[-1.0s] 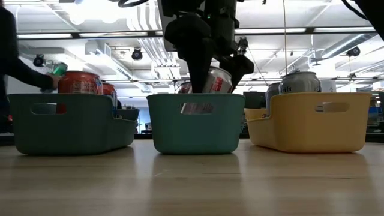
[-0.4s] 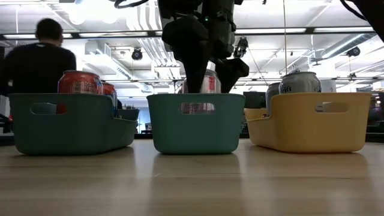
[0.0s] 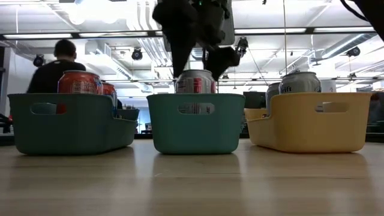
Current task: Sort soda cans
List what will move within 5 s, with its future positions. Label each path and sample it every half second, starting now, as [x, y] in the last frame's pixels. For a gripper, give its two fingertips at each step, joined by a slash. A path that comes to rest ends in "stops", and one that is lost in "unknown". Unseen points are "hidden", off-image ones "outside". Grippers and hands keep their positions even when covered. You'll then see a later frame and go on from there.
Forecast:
left gripper: outside outside outside [200, 29]/[202, 3] [161, 21]/[155, 1] [124, 18]/[111, 0] [107, 22]/[90, 0] [89, 17]/[68, 0] [93, 33]/[73, 11] [100, 49]/[86, 28] [102, 55]/[85, 36]
right gripper: [176, 78]/[211, 82] [177, 0]/[206, 26] [228, 0]/[254, 35] [245, 14]/[275, 41] [247, 8]/[269, 30] [256, 6]/[272, 31] [279, 16]/[293, 45] [297, 21]/[310, 52] [306, 24]/[314, 59] [309, 29]/[316, 65] [308, 40]/[317, 72]

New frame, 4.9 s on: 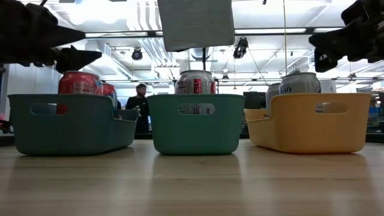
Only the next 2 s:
right gripper: [308, 40]/[317, 71] [307, 43]/[317, 73] [307, 50]/[319, 78] stops

